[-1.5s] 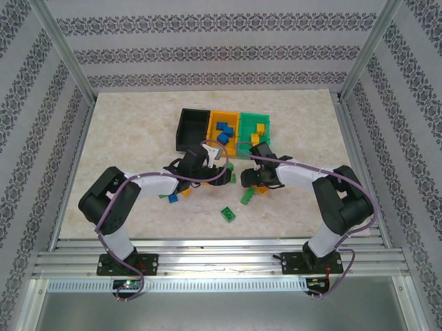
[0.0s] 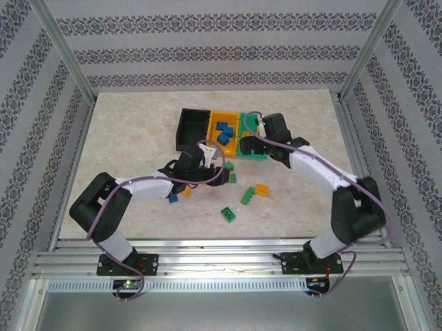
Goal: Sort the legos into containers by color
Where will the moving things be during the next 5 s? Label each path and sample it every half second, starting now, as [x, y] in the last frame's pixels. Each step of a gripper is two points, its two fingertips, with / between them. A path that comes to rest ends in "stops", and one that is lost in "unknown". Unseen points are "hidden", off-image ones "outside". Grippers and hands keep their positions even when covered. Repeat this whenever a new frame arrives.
yellow oblong brick: [262, 190] hidden hidden hidden hidden hidden hidden hidden [254, 137] stops
robot's left gripper: [218, 170]/[228, 173] [241, 172]/[250, 178] [256, 183]/[265, 195] [254, 185]/[265, 197] [257, 184]/[268, 195] [256, 182]/[264, 190] [251, 137]/[263, 145] [237, 144]/[252, 154] [215, 153]/[233, 163] [201, 164]/[219, 171] [200, 174]/[214, 178]
robot's right gripper: [245, 143]/[267, 141] [269, 154]/[291, 158] [285, 156]/[307, 164] [286, 157]/[307, 164] [286, 155]/[307, 163] [285, 156]/[306, 164] [285, 156]/[305, 163] [284, 155]/[305, 163] stops

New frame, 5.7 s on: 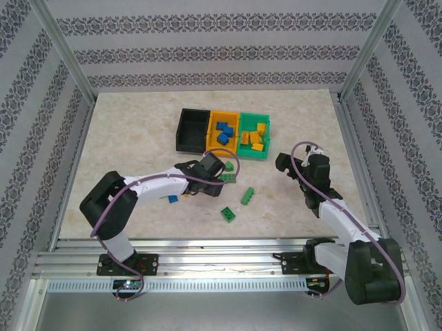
yellow curved brick: [184, 189] [184, 189] [184, 189] [184, 189] [184, 189] [184, 189] hidden hidden hidden [253, 124] [253, 124]
robot's left gripper: [200, 180]/[216, 186] [206, 182]/[217, 187] [221, 166]/[228, 169] [246, 124]/[257, 129] [210, 149]/[225, 156] [179, 181]/[195, 187] [180, 190]/[191, 194] [199, 171]/[209, 175] [232, 132]/[243, 135] [240, 124]/[253, 129] [205, 148]/[221, 153]

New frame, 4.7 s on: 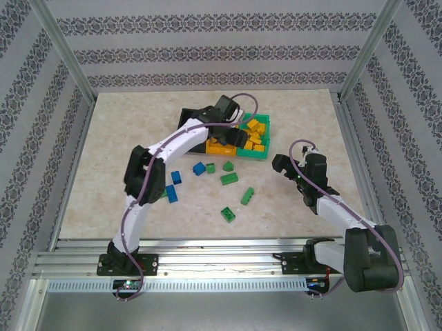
blue square brick: [199, 169] [199, 169] [199, 169] [198, 170] [197, 171] [199, 169] [215, 152] [224, 143] stops
robot's left gripper: [227, 136]/[241, 140] [192, 158]/[208, 162] [191, 158]/[207, 162] [189, 163]/[203, 165] [189, 171]/[200, 173] [195, 165]/[203, 165] [208, 127]/[220, 129] [196, 143]/[210, 146] [175, 165]/[190, 169] [168, 174]/[183, 177] [174, 179]/[182, 180]

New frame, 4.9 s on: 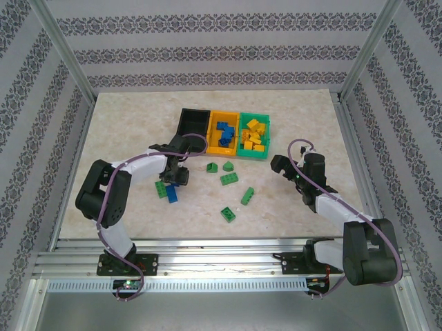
blue square brick: [175, 181] [179, 179] [182, 177] [182, 177] [182, 177] hidden [189, 170] [199, 155] [212, 136] [218, 129] [218, 129]
robot's left gripper: [172, 179]/[182, 181] [185, 161]/[193, 162] [204, 132]/[212, 132] [213, 118]/[226, 119] [199, 135]/[214, 138] [174, 178]/[189, 182] [183, 174]/[190, 176] [206, 128]/[214, 130] [206, 133]/[219, 136] [179, 172]/[193, 175] [164, 204]/[178, 206]

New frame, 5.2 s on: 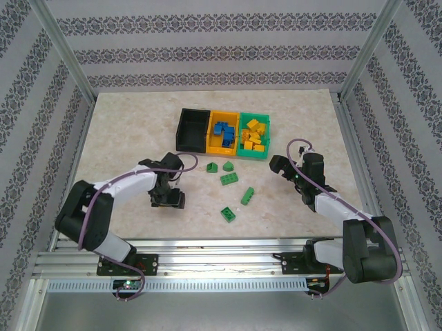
long blue brick: hidden hidden hidden [176, 184] [188, 168] [209, 141] hidden [218, 139] [218, 139] hidden hidden
robot's left gripper: [165, 206]/[179, 207] [170, 203]/[176, 203] [168, 193]/[184, 195] [169, 183]/[185, 186] [182, 182]/[188, 183] [210, 131]/[216, 131] [208, 135]/[222, 138] [187, 146]/[201, 149] [174, 157]/[188, 159] [163, 164]/[177, 164] [160, 165]/[173, 163]
robot's right gripper: [274, 159]/[292, 167] [274, 159]/[292, 167] [274, 159]/[292, 167] [274, 159]/[292, 167] [274, 159]/[292, 167] [274, 159]/[292, 167] [269, 158]/[287, 165] [238, 181]/[256, 182] [240, 196]/[250, 196] [218, 177]/[222, 177] [189, 129]/[192, 129]

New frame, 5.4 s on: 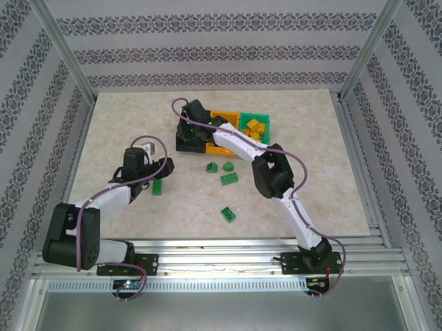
small green brick: [212, 168] [212, 168] [212, 168] [212, 168] [211, 171] [211, 176] [211, 179] hidden hidden hidden hidden
robot's left gripper: [157, 165]/[170, 162] [157, 165]/[170, 161] [156, 166]/[169, 162] [157, 165]/[169, 161] [157, 165]/[170, 162] [157, 165]/[170, 162] [157, 165]/[170, 162] [158, 166]/[171, 162] [158, 166]/[171, 163] [157, 166]/[169, 162] [152, 176]/[167, 171]
robot's right gripper: [182, 130]/[190, 129] [185, 146]/[195, 143] [200, 158]/[211, 155] [207, 166]/[218, 163] [205, 168]/[214, 165] [203, 175]/[211, 171] [202, 177]/[213, 173] [206, 183]/[216, 178] [198, 171]/[204, 168] [191, 131]/[205, 128] [198, 146]/[210, 142]

